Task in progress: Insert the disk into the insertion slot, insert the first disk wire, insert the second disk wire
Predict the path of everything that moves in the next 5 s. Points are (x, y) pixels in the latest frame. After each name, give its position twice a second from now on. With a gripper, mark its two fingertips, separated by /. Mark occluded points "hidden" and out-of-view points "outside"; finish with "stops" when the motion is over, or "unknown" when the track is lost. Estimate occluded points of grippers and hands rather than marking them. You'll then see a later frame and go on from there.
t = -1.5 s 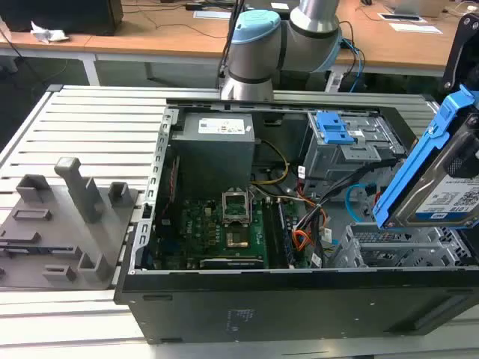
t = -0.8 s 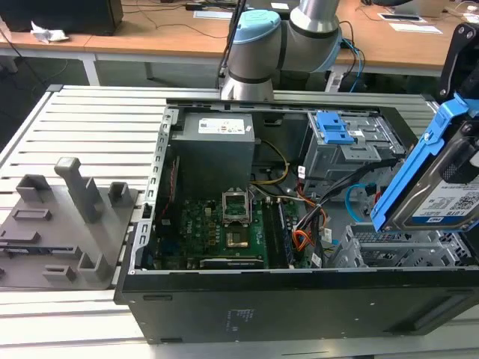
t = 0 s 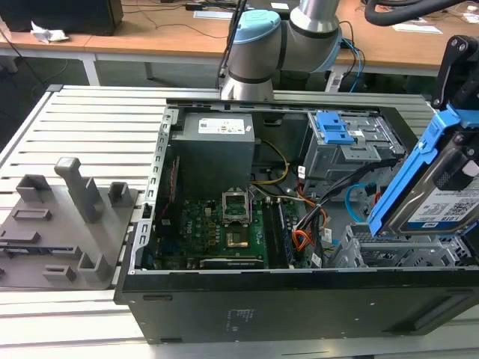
hard disk in blue caddy: (451, 178) (448, 181) (446, 184) (443, 187) (441, 190) (439, 190) (435, 187) (430, 188) (424, 191) (418, 198) (412, 206)
gripper: (432, 162)/(447, 182) (430, 165)/(445, 185) (428, 167)/(443, 188) (427, 169)/(441, 190) (424, 173)/(438, 193) (422, 174)/(435, 194) (418, 171)/(430, 190) (412, 173)/(424, 192) (409, 175)/(420, 194) (404, 182)/(415, 200) (397, 192)/(408, 210)

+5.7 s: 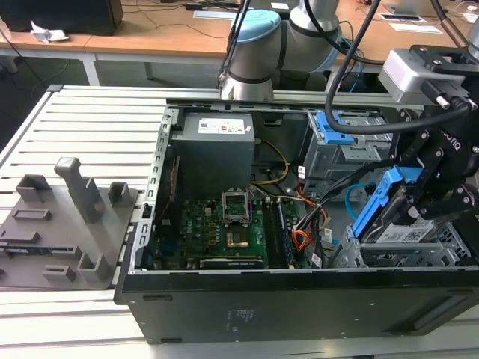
hard disk in blue caddy: (406, 213) (397, 228) (382, 252) stops
gripper: (393, 200)/(402, 217) (392, 199)/(402, 218) (391, 197)/(404, 220) (395, 205)/(399, 213) (397, 208)/(397, 209) (399, 208)/(399, 209) (405, 210)/(405, 211) (402, 216)/(402, 216) (402, 222)/(402, 223) stops

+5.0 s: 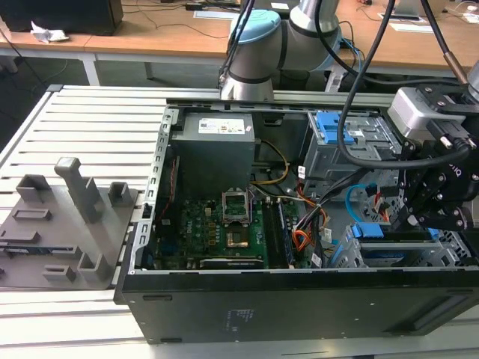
gripper: (402, 223)/(402, 223) (402, 222)/(403, 224) (399, 216)/(406, 230) (405, 216)/(412, 229) (410, 209)/(418, 223) (412, 207)/(420, 220) (406, 197)/(414, 209) (399, 185)/(406, 197) (396, 182)/(403, 193) (391, 177)/(397, 188) (386, 177)/(392, 187)

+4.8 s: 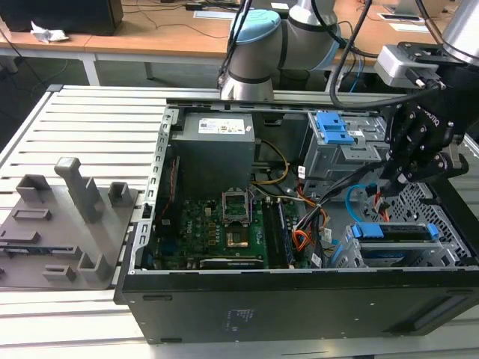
red and orange disk power cable: (382, 205) (382, 205) (383, 206) (386, 208) (388, 209) (390, 211) (392, 213) (393, 214) stops
gripper: (388, 176)/(394, 186) (385, 182)/(391, 193) (385, 183)/(391, 192) (387, 186)/(389, 189) (390, 191)/(392, 194) (399, 207)/(401, 211) (407, 212)/(410, 216) (409, 214)/(411, 218) (409, 215)/(411, 219) (411, 217)/(414, 221) (412, 219)/(414, 223)

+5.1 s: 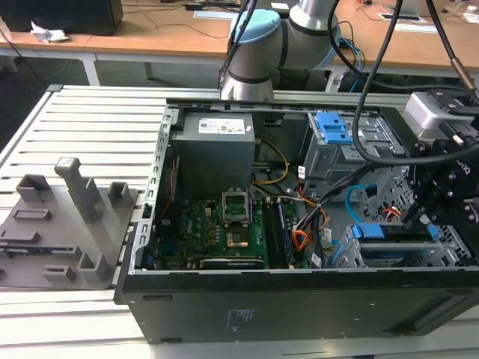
gripper: (412, 219)/(414, 223) (410, 217)/(415, 226) (418, 207)/(424, 216) (422, 206)/(425, 210) (423, 208)/(424, 208) (419, 208)/(419, 208) (398, 209)/(398, 209) (397, 209)/(397, 209) (397, 209)/(397, 209) (396, 207)/(398, 212) (392, 199)/(401, 216)

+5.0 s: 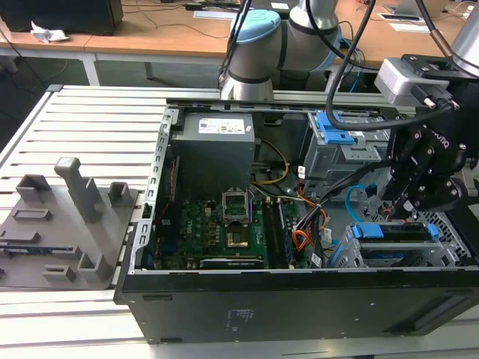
gripper: (392, 199)/(401, 216) (386, 190)/(395, 205) (386, 190)/(397, 205) (386, 191)/(398, 206) (383, 185)/(395, 200) (379, 181)/(391, 195) (377, 177)/(389, 191) (366, 176)/(378, 189) (362, 181)/(374, 194) (362, 182)/(374, 195) (364, 184)/(372, 193)

